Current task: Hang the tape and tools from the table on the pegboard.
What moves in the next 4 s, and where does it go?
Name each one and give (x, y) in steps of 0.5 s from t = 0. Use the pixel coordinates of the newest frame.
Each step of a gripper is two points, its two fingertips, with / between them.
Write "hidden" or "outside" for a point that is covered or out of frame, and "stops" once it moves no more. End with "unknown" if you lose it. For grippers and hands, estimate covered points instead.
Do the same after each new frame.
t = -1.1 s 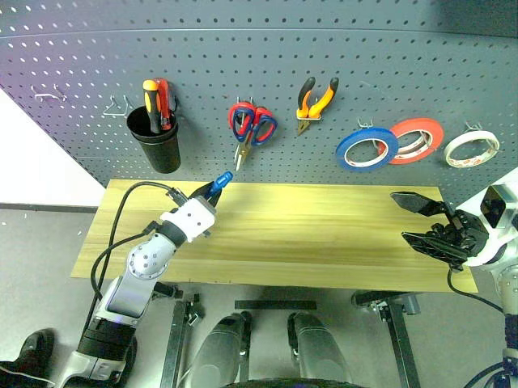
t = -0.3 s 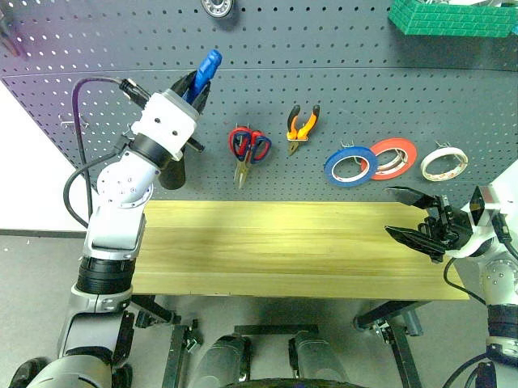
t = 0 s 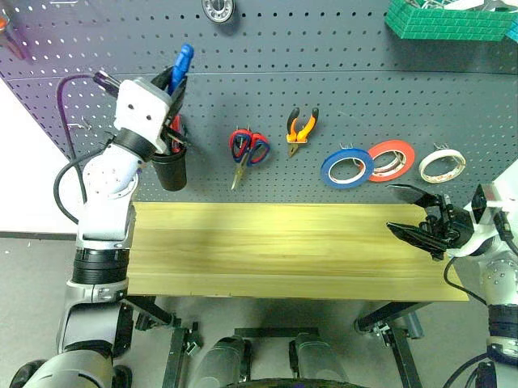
blue-handled screwdriver: (176, 78) (153, 68) (162, 86) (169, 110) (170, 131) (170, 147) (172, 155) hidden (172, 158)
left gripper: (172, 66)/(187, 77) (148, 59)/(161, 67) (158, 78)/(171, 85) (165, 103)/(178, 108) (165, 124)/(177, 129) (147, 123)/(179, 135) (151, 98)/(194, 119) (225, 118)/(252, 153) (258, 192)/(274, 217)
right gripper: (387, 186)/(386, 223) (391, 182)/(394, 221) (390, 180)/(394, 220) (393, 180)/(396, 220) (394, 181)/(397, 220) (394, 179)/(397, 217) (394, 178)/(396, 215) (387, 177)/(388, 213) (370, 181)/(367, 213)

